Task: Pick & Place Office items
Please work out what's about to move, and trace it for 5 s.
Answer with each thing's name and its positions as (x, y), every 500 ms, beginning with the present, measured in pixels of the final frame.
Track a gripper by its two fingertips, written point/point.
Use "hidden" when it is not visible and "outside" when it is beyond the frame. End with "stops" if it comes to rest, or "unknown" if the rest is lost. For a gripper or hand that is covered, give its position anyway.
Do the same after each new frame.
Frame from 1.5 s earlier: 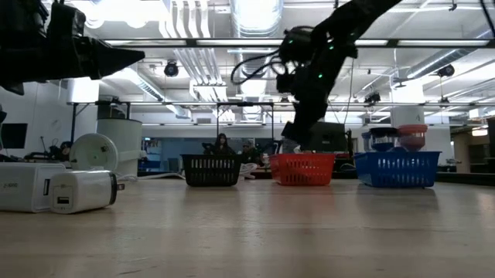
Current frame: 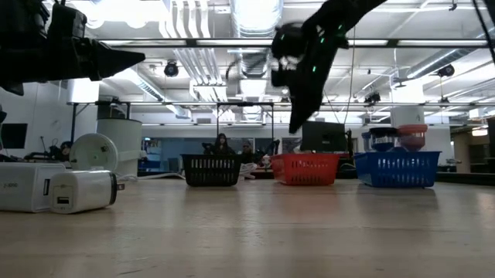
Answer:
robot's left gripper: (143, 57)/(143, 57) (145, 70)/(145, 70) (145, 73)/(145, 73) (145, 73)/(145, 73) (145, 75)/(145, 75) (145, 80)/(145, 80) (145, 79)/(145, 79) (145, 79)/(145, 79) (142, 45)/(142, 45) (152, 6)/(151, 6) (161, 40)/(152, 33)
robot's right gripper: (291, 135)/(293, 136) (312, 15)/(311, 18) outside (388, 32)/(388, 32) (394, 41)/(394, 41) (399, 42)/(399, 42) (406, 44)/(406, 44) (399, 55)/(399, 55) stops

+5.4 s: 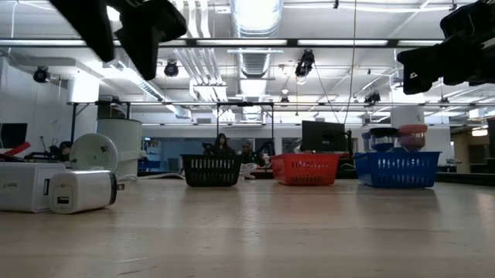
white USB charger with black end: (84, 192) (84, 192) (84, 192) (84, 192) (81, 185) (72, 187) (125, 67) (138, 20) (133, 51) (127, 53) (131, 41)
robot's left gripper: (162, 57)/(132, 39) (145, 94)/(95, 78) (142, 139)/(86, 138) (147, 144)/(92, 144) (138, 156)/(88, 157) (131, 153)/(97, 153) (156, 68)/(128, 62) outside (138, 45)/(131, 35) (134, 52)/(130, 43) (133, 60)/(128, 51)
robot's right gripper: (399, 57)/(399, 57) (395, 59)/(395, 59) (394, 63)/(394, 63) (392, 65)/(392, 65) (392, 66)/(392, 66) (392, 66)/(392, 66) (392, 66)/(392, 66) (391, 70)/(391, 70) stops

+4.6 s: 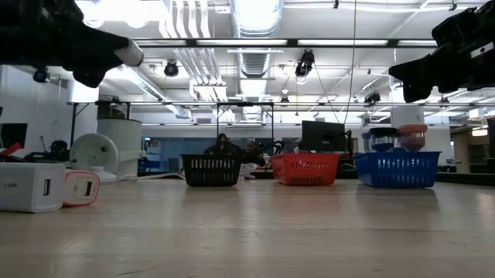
white USB charger with black end: (126, 51) (132, 38) (137, 25) (153, 39) (187, 106) (205, 148) hidden hidden hidden hidden hidden
robot's left gripper: (133, 55)/(128, 47) (132, 59)/(127, 50) (134, 48)/(130, 39) (157, 20)/(160, 14) (200, 92)/(204, 91) (207, 136)/(211, 137) (207, 141)/(212, 144) (205, 97)/(207, 97) (162, 33)/(159, 31) (154, 29)/(154, 29) (146, 24)/(145, 23)

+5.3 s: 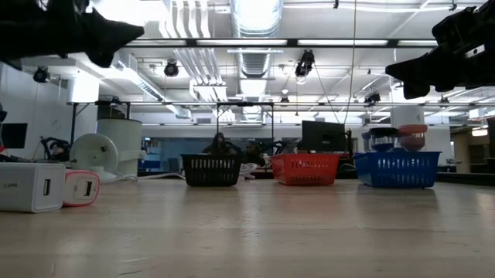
robot's left gripper: (142, 32)/(142, 32) (136, 35)/(136, 34) (134, 30)/(134, 30) (136, 37)/(136, 37) (135, 34)/(135, 34) (133, 27)/(132, 26) stops
robot's right gripper: (386, 70)/(386, 70) (383, 68)/(383, 68) (383, 61)/(383, 61) (386, 54)/(386, 54) (388, 45)/(388, 45) (388, 17)/(388, 17) (450, 59)/(450, 59) outside outside outside outside

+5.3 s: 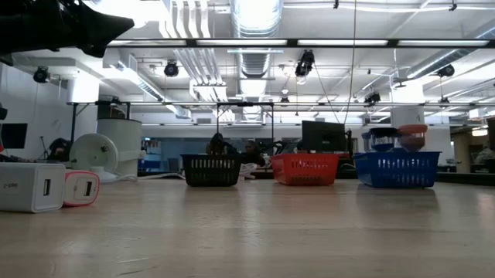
black rectangular box: hidden hidden hidden (418, 2) (417, 3) (422, 11) (420, 15) (397, 11) (346, 52) (315, 103) (309, 133)
robot's right gripper: outside outside outside (436, 18)/(432, 22) outside (426, 14)/(423, 18) (428, 23)/(424, 26) outside/(405, 2) (356, 30)/(356, 32) (309, 102)/(309, 102) (311, 132)/(310, 131)

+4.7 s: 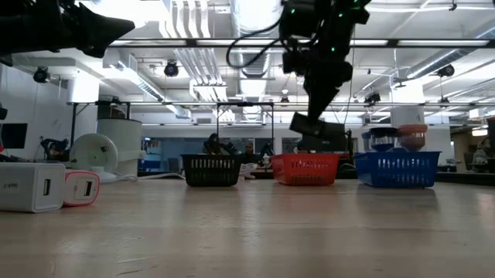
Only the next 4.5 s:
black rectangular box: (309, 127) (309, 138) (310, 149) (311, 159) hidden hidden hidden hidden hidden hidden
robot's right gripper: (309, 120)/(309, 120) (311, 140)/(311, 140) (313, 150)/(312, 150) (312, 155)/(311, 155) (316, 155)/(313, 154) (279, 99)/(278, 100) (306, 9)/(306, 9) outside (376, 24)/(376, 24) (397, 10)/(397, 10)

